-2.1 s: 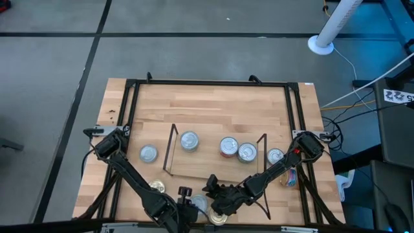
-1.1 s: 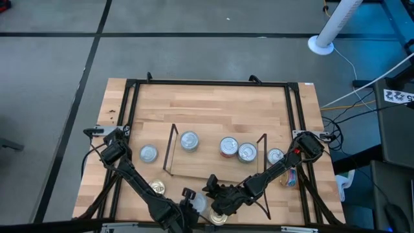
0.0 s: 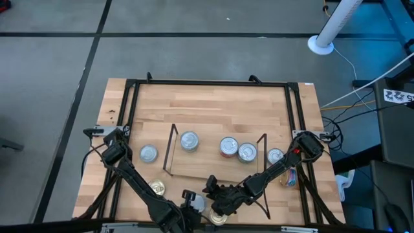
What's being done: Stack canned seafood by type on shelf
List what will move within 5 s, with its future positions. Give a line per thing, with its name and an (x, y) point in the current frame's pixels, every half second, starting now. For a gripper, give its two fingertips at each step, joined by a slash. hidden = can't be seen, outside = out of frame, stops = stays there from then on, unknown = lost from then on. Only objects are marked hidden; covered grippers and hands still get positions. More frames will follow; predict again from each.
silver can with teal label: (197, 204) (199, 201) (199, 195) (198, 195) (198, 195) (197, 195) (197, 194) (198, 192) (198, 195) (197, 198) (197, 200)
robot's left gripper: (195, 214)/(195, 214) (196, 208)/(196, 208) (197, 202)/(197, 202) (194, 204)/(194, 205) (193, 201)/(192, 208) (193, 200)/(192, 206) (194, 200)/(194, 201) (194, 202)/(194, 202) (193, 204)/(193, 204) (196, 208)/(196, 208) (197, 208)/(197, 208)

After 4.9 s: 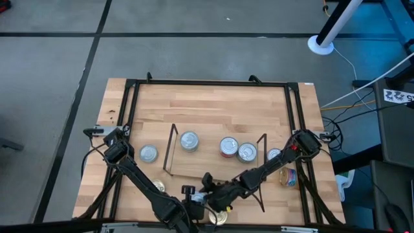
silver can with teal label: (197, 200) (197, 202) (196, 204) (195, 206) (193, 209) (192, 210) (192, 209) (192, 208) (192, 209) stops
robot's left gripper: (197, 208)/(197, 208) (197, 208)/(197, 208) (198, 206)/(198, 206) (199, 199)/(199, 199) (189, 221)/(189, 221) (188, 218)/(188, 227) (188, 217)/(186, 226) (187, 217)/(187, 218) (190, 217)/(190, 217) (191, 208)/(191, 208) (186, 229)/(186, 230)

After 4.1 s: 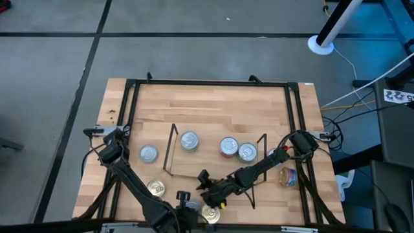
silver can with teal label: (191, 209) (192, 211) (192, 212) (192, 214) (193, 206) (193, 205) (192, 205) (192, 204) (192, 203) (189, 198) (183, 191)
robot's left gripper: (191, 216)/(191, 216) (191, 209)/(191, 209) (185, 228)/(185, 231) (185, 221)/(183, 229) (187, 213)/(187, 214) (187, 215)/(187, 215) (188, 215)/(188, 215) (190, 214)/(190, 214) (192, 212)/(192, 212) (196, 205)/(196, 205) (198, 198)/(198, 198)

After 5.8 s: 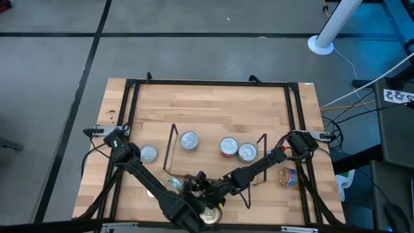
silver can with teal label: (177, 185) (181, 189) (183, 190) (182, 189) (182, 189) (184, 190) (197, 184) (206, 150) (197, 142) (189, 134) (188, 135)
robot's left gripper: (194, 188)/(191, 199) (182, 191)/(178, 202) (183, 185)/(179, 196) (187, 185)/(182, 195) (184, 188)/(181, 194) (188, 191)/(186, 198) (196, 179)/(194, 186) (204, 148)/(204, 155) (198, 137)/(197, 143) (191, 134)/(190, 139) (192, 136)/(189, 145)
robot's right gripper: (200, 196)/(196, 191) (200, 196)/(196, 191) (200, 196)/(196, 191) (200, 196)/(196, 191) (200, 196)/(196, 191) (205, 193)/(200, 187) (216, 185)/(211, 178) (240, 162)/(236, 153) (261, 148)/(259, 138) (265, 145)/(263, 135) (265, 145)/(263, 135)

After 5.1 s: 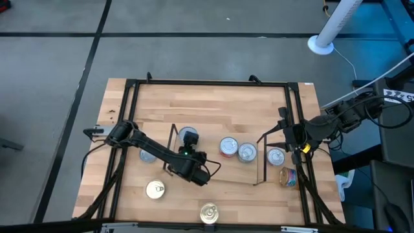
robot's left gripper: (192, 136)/(189, 145) (195, 136)/(192, 145) (193, 140)/(189, 150) (193, 134)/(189, 145) (197, 148)/(194, 160) (178, 180)/(179, 194) (160, 199)/(165, 212) (156, 196)/(161, 208) (154, 190)/(159, 202) (156, 191)/(158, 198) (157, 195)/(158, 197)
robot's right gripper: (265, 145)/(263, 135) (265, 145)/(263, 136) (266, 145)/(263, 136) (266, 145)/(263, 136) (262, 151)/(259, 142) (246, 165)/(244, 155) (233, 176)/(230, 167) (222, 186)/(219, 178) (209, 193)/(207, 185) (205, 195)/(202, 187) (203, 196)/(201, 187)

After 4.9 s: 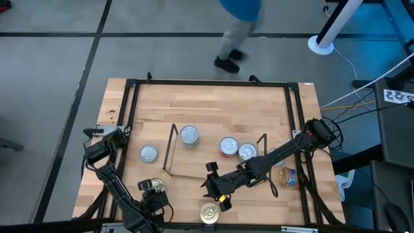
gold pull-tab can: (155, 187) (159, 191) (168, 191) (175, 194) (185, 192) (189, 190) (193, 189) stops
robot's left gripper: (157, 195)/(158, 197) (162, 201)/(162, 201) (171, 201)/(171, 201) (179, 204)/(179, 204) (188, 200)/(188, 200) (194, 197)/(194, 197) (195, 195)/(195, 195) (198, 193)/(198, 193) (199, 192)/(199, 192) (199, 192)/(199, 192) (197, 196)/(197, 196)

